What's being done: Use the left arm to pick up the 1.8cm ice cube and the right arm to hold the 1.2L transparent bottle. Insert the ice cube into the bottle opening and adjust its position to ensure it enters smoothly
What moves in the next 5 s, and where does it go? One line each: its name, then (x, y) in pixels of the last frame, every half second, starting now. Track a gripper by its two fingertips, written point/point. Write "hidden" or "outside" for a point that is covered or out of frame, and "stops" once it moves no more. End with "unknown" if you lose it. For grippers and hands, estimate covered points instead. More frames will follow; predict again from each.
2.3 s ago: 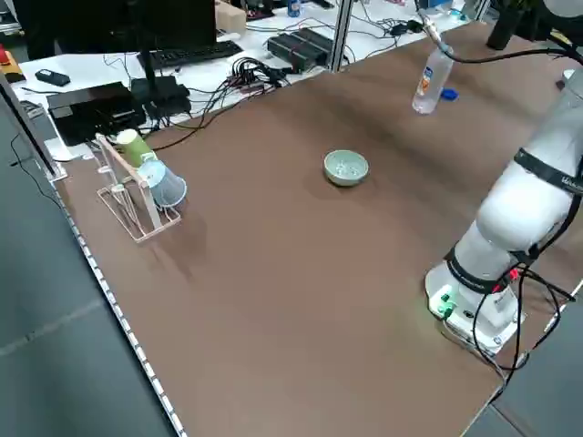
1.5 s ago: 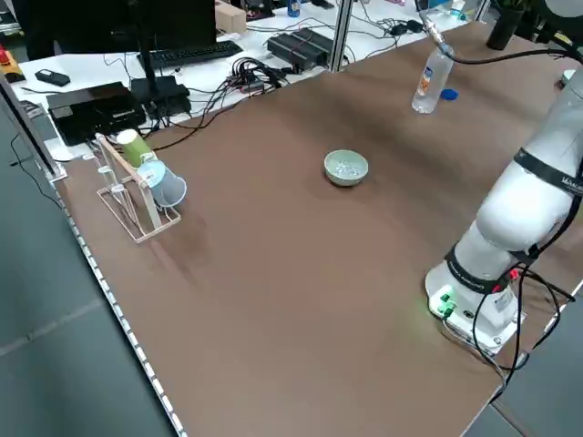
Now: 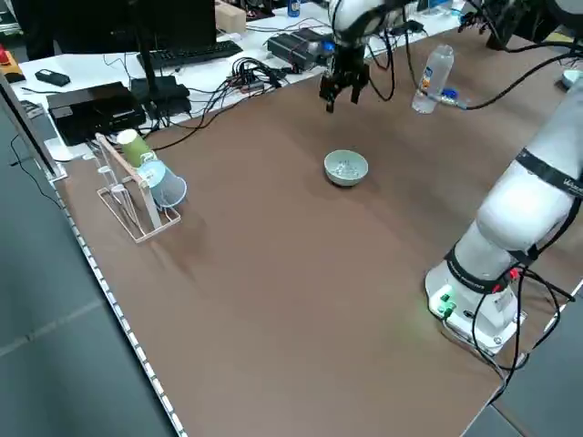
small clear ice cube: (344, 172) (344, 172) (344, 172) (344, 172) (344, 172) (344, 172) (344, 172) (344, 169) (343, 165) (344, 158) (358, 128)
left black gripper: (330, 112)/(354, 102) (331, 143)/(355, 132) (334, 163)/(357, 152) (336, 170)/(356, 160) (337, 173)/(354, 166) (339, 175)/(352, 170) (341, 174)/(349, 170) (341, 170)/(348, 167) (340, 166)/(347, 162) (341, 159)/(348, 156) (354, 129)/(362, 126)
right black gripper: (459, 30)/(479, 35) (445, 51)/(462, 65) (437, 60)/(455, 78) (434, 62)/(452, 82) (431, 64)/(450, 84) (430, 64)/(449, 84) (430, 64)/(449, 84) stops

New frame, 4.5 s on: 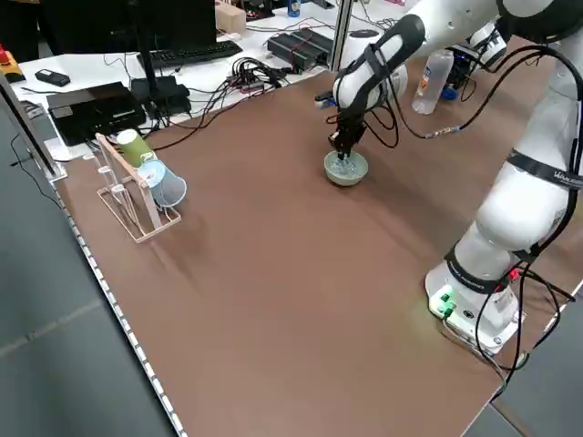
small clear ice cube: (344, 158) (358, 128) (372, 99) (391, 70) (431, 45) (442, 42) (447, 44) (451, 46) hidden hidden hidden
left black gripper: (341, 159)/(348, 156) (354, 129)/(362, 126) (368, 99)/(375, 96) (387, 70)/(394, 67) (427, 45)/(434, 41) (439, 42)/(446, 38) (444, 44)/(451, 41) (449, 46)/(455, 43) (447, 48)/(461, 41) (439, 44)/(459, 36) (422, 34)/(446, 26)

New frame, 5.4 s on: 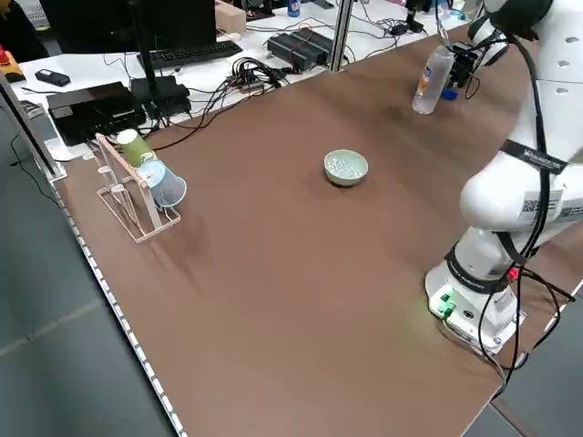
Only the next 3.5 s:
left black gripper: (409, 26)/(435, 17) (371, 21)/(399, 11) (351, 17)/(379, 7) (342, 14)/(370, 5) (332, 11)/(361, 4) stops
right black gripper: (435, 62)/(452, 84) (447, 46)/(465, 63) outside outside outside outside outside outside

